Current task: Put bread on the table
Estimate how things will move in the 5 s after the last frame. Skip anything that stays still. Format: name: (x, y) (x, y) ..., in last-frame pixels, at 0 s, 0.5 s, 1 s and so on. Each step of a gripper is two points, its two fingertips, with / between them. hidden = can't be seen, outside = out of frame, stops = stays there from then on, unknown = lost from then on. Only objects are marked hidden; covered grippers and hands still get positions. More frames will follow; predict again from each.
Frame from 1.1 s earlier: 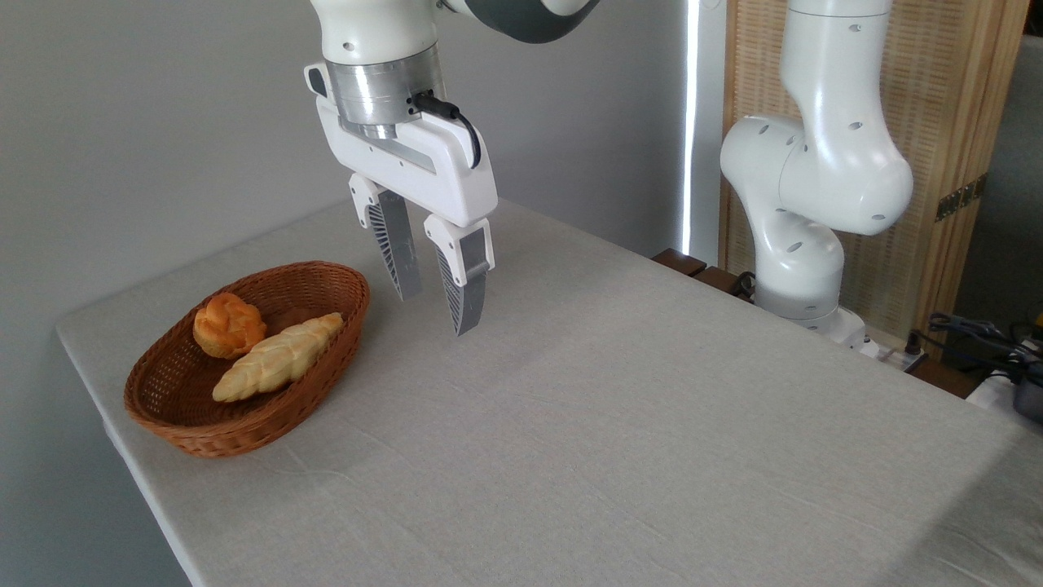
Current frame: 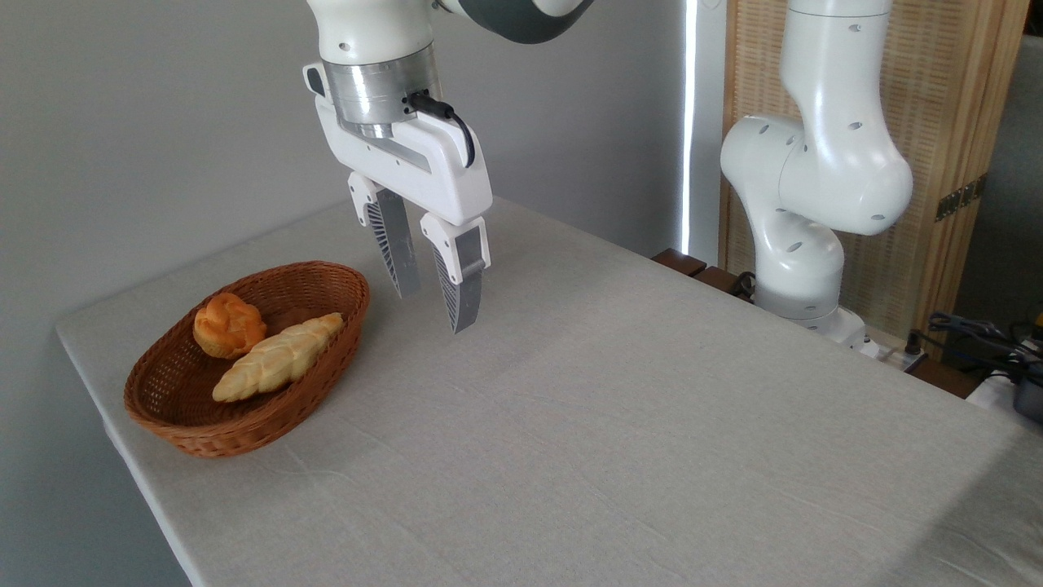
robot gripper: (409, 298)/(461, 331) (402, 290)/(454, 323) (366, 274)/(417, 306) (275, 274)/(325, 306) (221, 293)/(275, 326) (197, 301)/(254, 335) (197, 313)/(254, 346) (202, 314)/(248, 341) (207, 314)/(242, 336) (208, 314)/(237, 332) (204, 299)/(229, 316)

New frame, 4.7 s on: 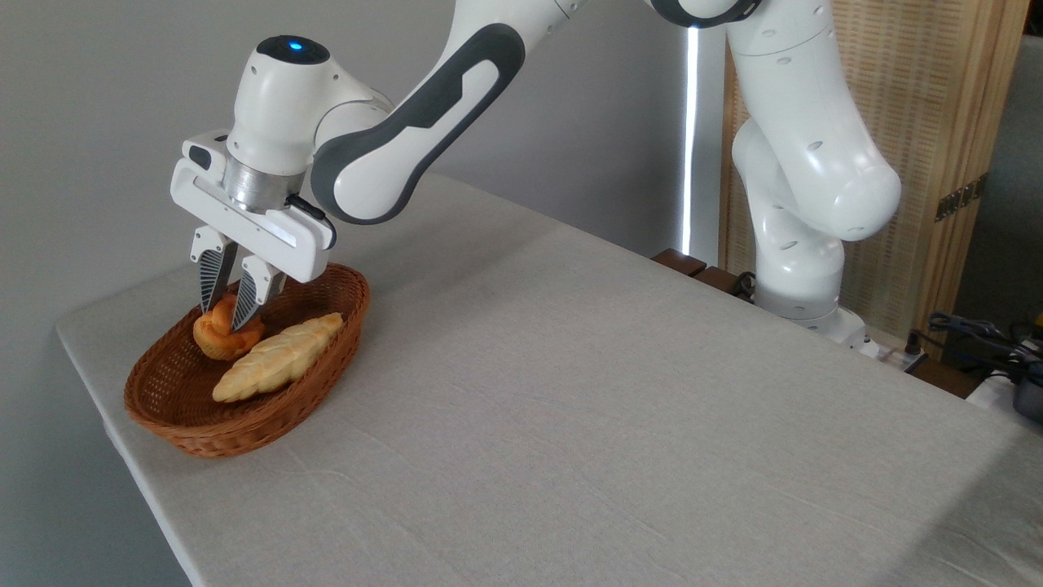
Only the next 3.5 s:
round orange bread bun: (228, 328) (222, 306) (238, 294) (342, 336) (421, 401) (428, 410) stops
robot gripper: (207, 313)/(235, 331) (202, 290)/(226, 306) (216, 276)/(239, 290) (313, 318)/(339, 330) (394, 377)/(420, 395) (382, 357)/(424, 385) (370, 318)/(427, 350) (394, 300)/(460, 331)

